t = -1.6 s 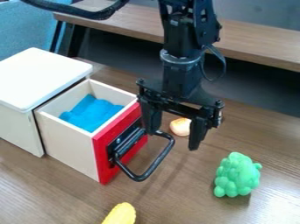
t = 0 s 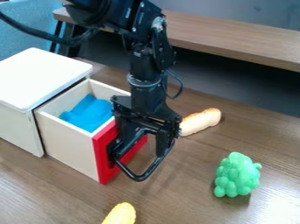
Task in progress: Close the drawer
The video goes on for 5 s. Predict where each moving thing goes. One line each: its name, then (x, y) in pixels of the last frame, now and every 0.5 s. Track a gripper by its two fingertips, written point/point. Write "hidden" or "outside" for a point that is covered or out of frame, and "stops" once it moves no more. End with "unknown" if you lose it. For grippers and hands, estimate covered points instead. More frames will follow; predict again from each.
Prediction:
wooden drawer with red front and black handle: (95, 128) (91, 127) (82, 123) (65, 116) (55, 110) (50, 107) (46, 106) (42, 104) stops
black robot gripper: (124, 144)/(160, 157) (119, 145)/(151, 160) (108, 139)/(139, 153) (91, 131)/(121, 142) (78, 125)/(106, 138) (71, 123)/(99, 138) (66, 120)/(94, 134) (61, 118)/(89, 131) (76, 119)/(105, 134) (103, 118)/(134, 135) (136, 111)/(171, 125)

